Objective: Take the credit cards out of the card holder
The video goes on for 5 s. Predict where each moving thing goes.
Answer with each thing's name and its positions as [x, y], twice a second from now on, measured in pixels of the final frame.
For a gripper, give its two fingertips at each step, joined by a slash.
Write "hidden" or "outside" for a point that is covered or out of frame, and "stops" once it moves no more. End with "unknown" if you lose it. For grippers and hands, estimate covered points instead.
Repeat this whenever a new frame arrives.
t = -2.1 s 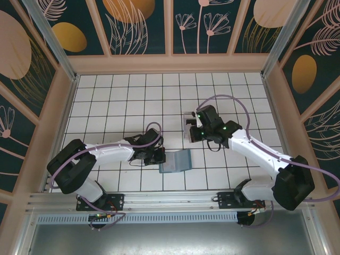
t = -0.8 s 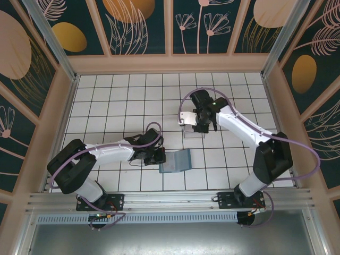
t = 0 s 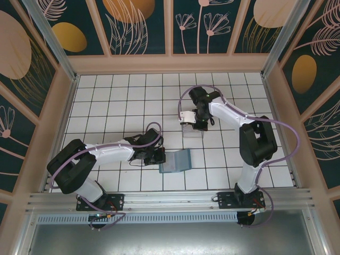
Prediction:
robot's left gripper: [159, 158]/[159, 158] [159, 158]/[159, 158] [158, 158]/[158, 158] [158, 158]/[158, 158] [158, 158]/[158, 158] [157, 157]/[158, 157] [157, 156]/[157, 156] [156, 150]/[156, 150] [155, 147]/[155, 147] [155, 148]/[155, 148] [152, 152]/[152, 152]
robot's right gripper: [195, 127]/[195, 127] [197, 126]/[197, 125] [195, 123]/[195, 119] [192, 123]/[194, 119] [195, 133]/[200, 121] [196, 123]/[201, 111] [194, 117]/[201, 105] [179, 113]/[190, 106] [172, 113]/[183, 109] [161, 123]/[170, 122] [162, 149]/[169, 148]

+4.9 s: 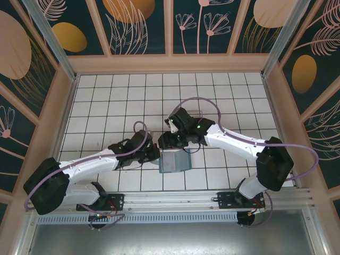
robot's left gripper: [153, 151]/[153, 151] [149, 155]/[149, 155] [148, 158]/[148, 158] stops
robot's right gripper: [160, 146]/[167, 145] [163, 152]/[169, 152] [161, 159]/[166, 159] [160, 161]/[164, 161] [161, 162]/[167, 161] [164, 162]/[171, 161] [161, 161]/[168, 160] [156, 160]/[162, 160] [158, 162]/[165, 161] [164, 162]/[171, 161] [171, 160]/[179, 159]

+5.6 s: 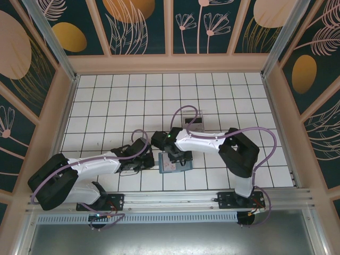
robot's left gripper: [147, 160]/[147, 160] [151, 155]/[151, 155] [156, 154]/[156, 154] [160, 156]/[160, 156] stops
robot's right gripper: [179, 159]/[188, 157] [187, 162]/[195, 161] [176, 152]/[184, 152] [171, 156]/[174, 157] [171, 159]/[174, 159] [172, 160]/[175, 160] [174, 158]/[177, 158] [176, 160]/[179, 160] [174, 160]/[177, 161] [173, 160]/[175, 160] [173, 159]/[175, 160]

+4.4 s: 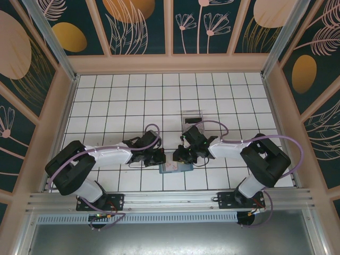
robot's right gripper: [173, 160]/[176, 161] [173, 160]/[175, 160] [175, 159]/[176, 159] [178, 157]/[178, 157] [185, 153]/[185, 153] [190, 133]/[190, 133] [197, 126]/[197, 126] [196, 125]/[196, 125] [194, 122]/[194, 122] [196, 122]/[196, 122] [195, 126]/[195, 126]

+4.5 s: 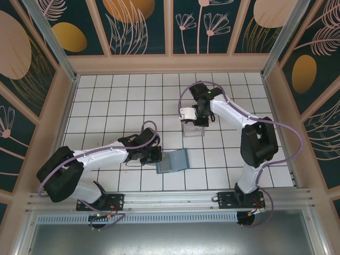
robot's left gripper: [155, 155]/[155, 155] [155, 155]/[155, 155] [154, 155]/[154, 155] [154, 155]/[154, 155] [154, 155]/[154, 155] [154, 155]/[154, 154] [153, 153]/[153, 153] [152, 152]/[152, 152] [147, 147]/[147, 147] [141, 148]/[141, 148] [137, 150]/[138, 150]
robot's right gripper: [196, 122]/[196, 122] [195, 126]/[195, 126] [195, 126]/[194, 123] [196, 132]/[194, 118] [196, 129]/[194, 114] [195, 121]/[195, 106] [188, 107]/[195, 98] [183, 111]/[191, 109] [177, 133]/[180, 133] [167, 149]/[170, 149] [161, 161]/[165, 161]

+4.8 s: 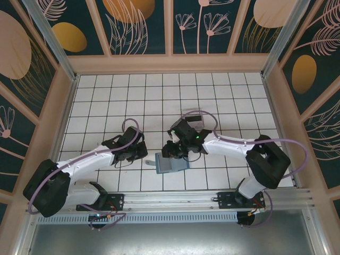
robot's right gripper: [163, 156]/[165, 156] [159, 162]/[162, 162] [157, 163]/[160, 163] [159, 162]/[162, 162] [161, 161]/[166, 161] [162, 160]/[169, 159] [163, 160]/[172, 159] [166, 160]/[176, 158] [170, 160]/[181, 157] [174, 158]/[185, 155] [182, 160]/[194, 156]

